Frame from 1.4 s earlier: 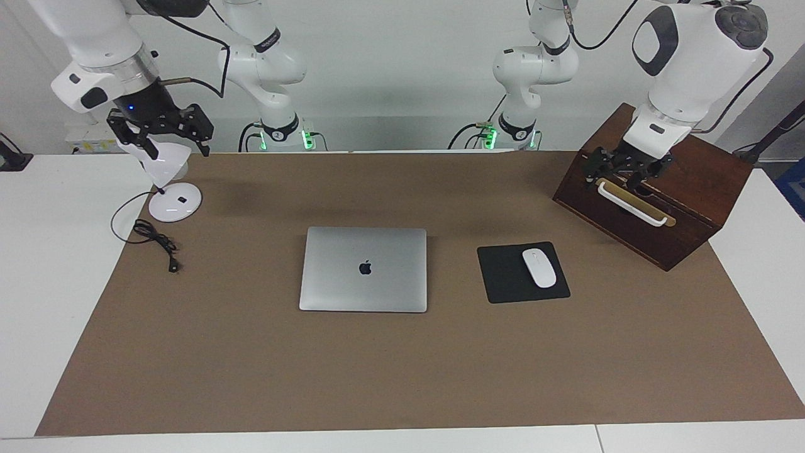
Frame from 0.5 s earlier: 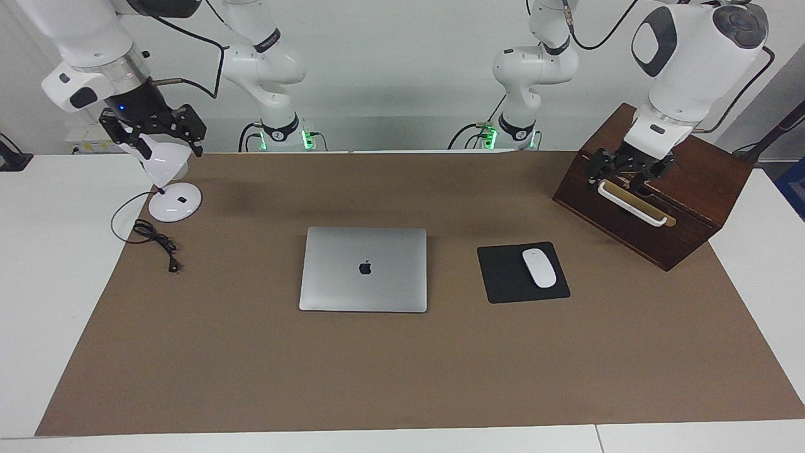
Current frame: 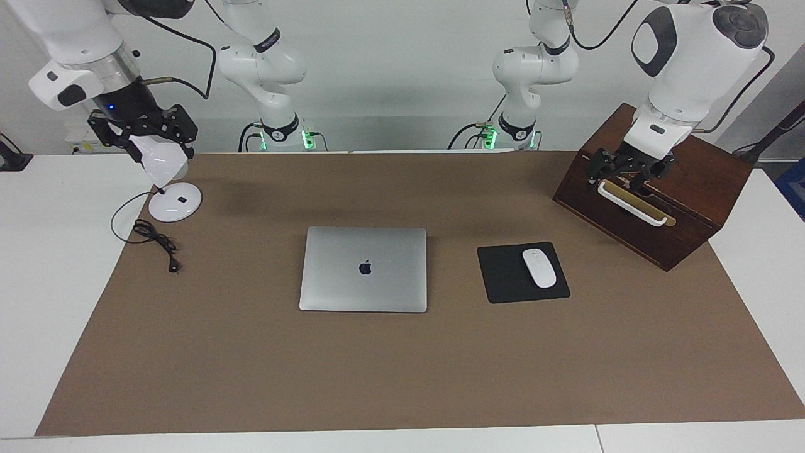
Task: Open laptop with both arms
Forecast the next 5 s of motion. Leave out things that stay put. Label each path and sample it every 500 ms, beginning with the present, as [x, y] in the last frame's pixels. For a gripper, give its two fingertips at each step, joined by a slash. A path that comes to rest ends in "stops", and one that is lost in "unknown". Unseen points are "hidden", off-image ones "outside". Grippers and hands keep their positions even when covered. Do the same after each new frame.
robot's left gripper: [591, 188]/[631, 187] [593, 191]/[617, 190] [596, 191]/[596, 191] [559, 195]/[559, 194] [540, 201]/[540, 201] [518, 207]/[518, 206] [494, 212]/[494, 212] [476, 221]/[476, 221] [454, 227]/[454, 227] [444, 230]/[444, 230] [431, 232]/[430, 231]
robot's right gripper: [139, 159]/[188, 156] [137, 162]/[187, 159] [163, 203]/[214, 197] [207, 225]/[249, 218] [269, 246]/[298, 240] [305, 242]/[327, 241] [333, 214]/[347, 217] [350, 198]/[363, 202] [354, 194]/[367, 200] [353, 196]/[366, 202] [348, 206]/[363, 214]

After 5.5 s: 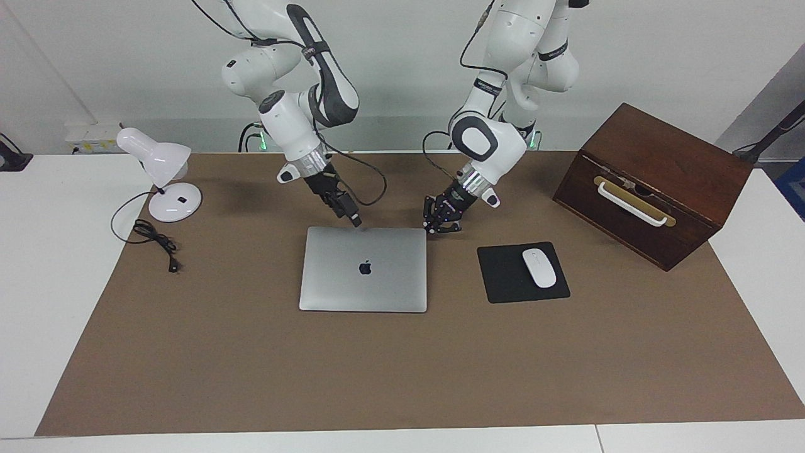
robot's right gripper: [341, 215]/[357, 224] [336, 223]/[352, 231] [335, 226]/[351, 235] [336, 228]/[352, 236] [336, 228]/[352, 236] [338, 230]/[353, 238] [344, 238]/[359, 245] [350, 242]/[363, 248] [351, 253]/[363, 259] [355, 266]/[366, 273] [361, 279]/[372, 287]

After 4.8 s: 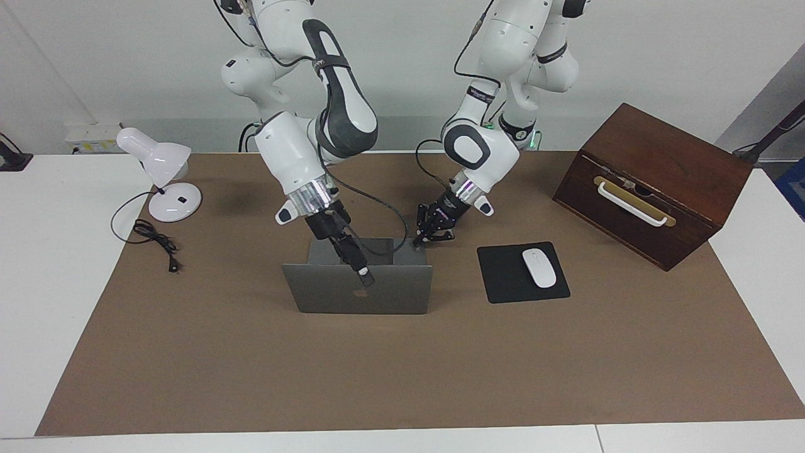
robot's left gripper: [416, 246]/[416, 246] [416, 246]/[416, 246] [416, 246]/[416, 246] [416, 246]/[416, 246] [417, 247]/[417, 247] [427, 256]/[427, 256] [452, 264]/[452, 264] [482, 278]/[481, 278] [522, 280]/[522, 280] [555, 257]/[555, 257] [584, 196]/[584, 196]
robot's right gripper: [359, 274]/[369, 283] [364, 286]/[375, 295] [365, 295]/[376, 304] [368, 294]/[380, 303] [373, 249]/[382, 256] [381, 179]/[386, 181] [327, 161]/[343, 154] [259, 171]/[292, 165] [209, 170]/[250, 167] [188, 181]/[230, 181] [177, 193]/[220, 195]

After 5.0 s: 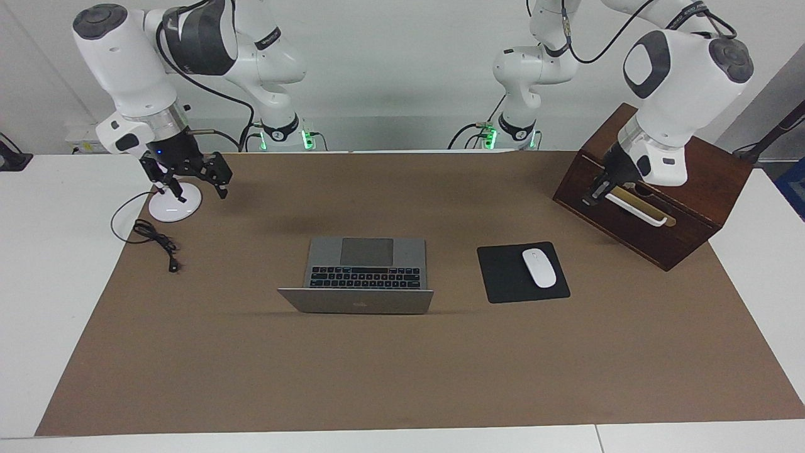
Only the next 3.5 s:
robot's left gripper: [584, 192]/[585, 192] [588, 173]/[591, 171] [586, 178]/[603, 164] [596, 183]/[624, 170] [604, 191]/[637, 181] [591, 185]/[627, 177] [588, 181]/[626, 176] [591, 185]/[630, 182]
robot's right gripper: [175, 193]/[218, 194] [157, 186]/[204, 188] [152, 182]/[199, 184] [146, 171]/[194, 173] [149, 170]/[196, 171] [154, 166]/[200, 167] [150, 164]/[197, 164] [147, 163]/[195, 164]

